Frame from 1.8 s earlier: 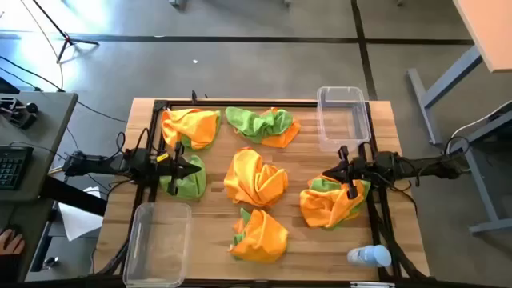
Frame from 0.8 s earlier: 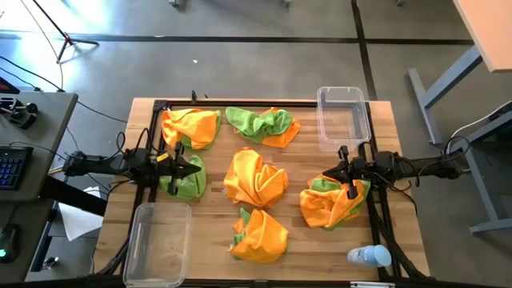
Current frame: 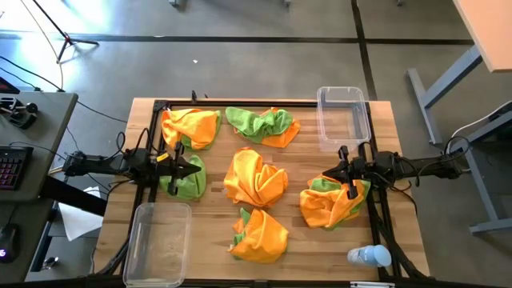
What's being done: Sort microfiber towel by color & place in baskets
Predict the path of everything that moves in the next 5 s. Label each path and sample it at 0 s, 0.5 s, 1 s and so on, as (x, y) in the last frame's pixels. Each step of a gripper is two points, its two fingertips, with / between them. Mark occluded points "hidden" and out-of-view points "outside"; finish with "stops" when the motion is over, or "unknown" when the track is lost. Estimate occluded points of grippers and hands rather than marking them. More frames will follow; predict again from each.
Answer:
green microfiber towel: (183, 178) (183, 178) (183, 178) (183, 178) (183, 178) (183, 178) (183, 178) (183, 178) (184, 178) (187, 178) (194, 173)
robot's left gripper: (201, 170)/(201, 170) (201, 170)/(201, 170) (201, 169)/(201, 169) (193, 157)/(193, 157) (208, 145)/(208, 145) (211, 137)/(213, 139) (187, 151)/(197, 153) (186, 155)/(195, 159) (187, 171)/(196, 174) (194, 174)/(196, 174) (209, 159)/(209, 159)

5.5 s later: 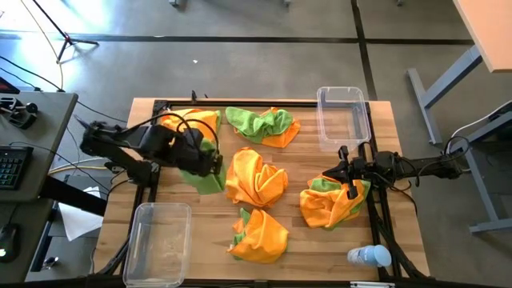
green microfiber towel: (203, 166) (201, 199) (176, 232) (163, 245) (164, 246) stops
robot's left gripper: (208, 162)/(208, 162) (207, 189)/(207, 189) (171, 231)/(171, 231) (162, 240)/(162, 240) (164, 240)/(164, 242) (156, 231)/(156, 241) (163, 220)/(163, 226) (185, 197)/(185, 197) (213, 171)/(213, 171) (214, 166)/(214, 166) (198, 155)/(198, 155)
robot's right gripper: (323, 174)/(323, 174) (323, 174)/(323, 174) (323, 174)/(323, 174) (323, 174)/(323, 174) (323, 174)/(323, 174) (323, 174)/(323, 174) (323, 174)/(323, 174) (323, 174)/(323, 174) (323, 173)/(323, 173) (324, 156)/(324, 156) (306, 153)/(306, 153)

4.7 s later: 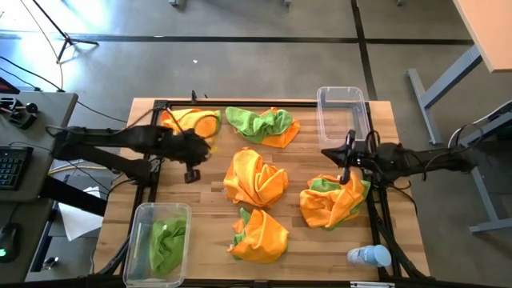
orange microfiber towel: (330, 202) (330, 202) (330, 202) (330, 202) (330, 202) (327, 200) (322, 177) (331, 120) (352, 113) (363, 103) (350, 102)
robot's left gripper: (206, 160)/(206, 160) (196, 154)/(196, 154) (196, 153)/(196, 153) (196, 153)/(196, 153) (196, 153)/(196, 153) (196, 153)/(196, 153) (196, 151)/(196, 151) (196, 151)/(196, 151) (197, 150)/(197, 150) (201, 147)/(201, 147) (201, 147)/(201, 147)
robot's right gripper: (320, 151)/(320, 151) (308, 162)/(308, 162) (331, 186)/(331, 186) (333, 201)/(336, 194) (329, 204)/(333, 194) (331, 201)/(332, 200) (330, 164)/(330, 164) (366, 95)/(366, 95) (381, 86)/(381, 86) (385, 79)/(385, 79) (369, 76)/(369, 76)

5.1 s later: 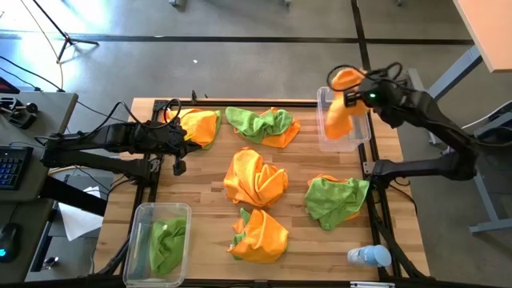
orange microfiber towel: (345, 103) (346, 118) (342, 125) stops
robot's left gripper: (201, 147)/(201, 147) (201, 147)/(201, 147) (201, 147)/(201, 147) (201, 147)/(201, 147) (201, 145)/(201, 145) (200, 133)/(203, 137) (213, 131)/(217, 135) (239, 127)/(243, 130) (249, 119)/(254, 122) stops
robot's right gripper: (365, 82)/(365, 82) (354, 103)/(354, 103) (343, 116)/(343, 116) (340, 115)/(347, 113) (347, 120)/(350, 119) (349, 125)/(349, 125) (341, 136)/(341, 136) stops

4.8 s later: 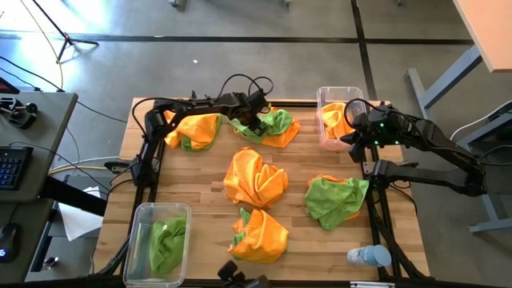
green microfiber towel: (258, 123) (259, 123) (260, 120) (247, 127) (231, 140) (220, 151) (210, 161) (209, 161) (209, 162) (210, 163) (214, 166)
robot's left gripper: (251, 122)/(254, 125) (252, 121)/(253, 122) (248, 100)/(248, 100) (237, 97)/(237, 97) (227, 107)/(227, 107) (198, 123)/(198, 123) (198, 146)/(198, 146) (201, 159)/(207, 160) (197, 163)/(209, 165) (199, 167)/(210, 169) (210, 171)/(211, 171)
robot's right gripper: (341, 139)/(341, 139) (342, 132)/(342, 132) (342, 132)/(342, 132) (339, 133)/(339, 133) (324, 142)/(324, 142) (317, 141)/(317, 141) (314, 136)/(314, 136) stops

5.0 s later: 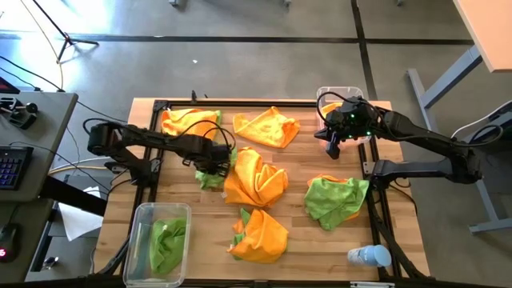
green microfiber towel: (214, 166) (198, 164) (190, 203) (172, 238) (166, 247) stops
robot's left gripper: (210, 171)/(211, 171) (200, 165)/(201, 165) (184, 207)/(184, 207) (148, 237)/(148, 237) (160, 249)/(160, 249) (165, 246)/(165, 246) (165, 247)/(164, 251) (156, 247)/(155, 257) (150, 228)/(150, 238) (170, 214)/(170, 214) (194, 183)/(194, 183)

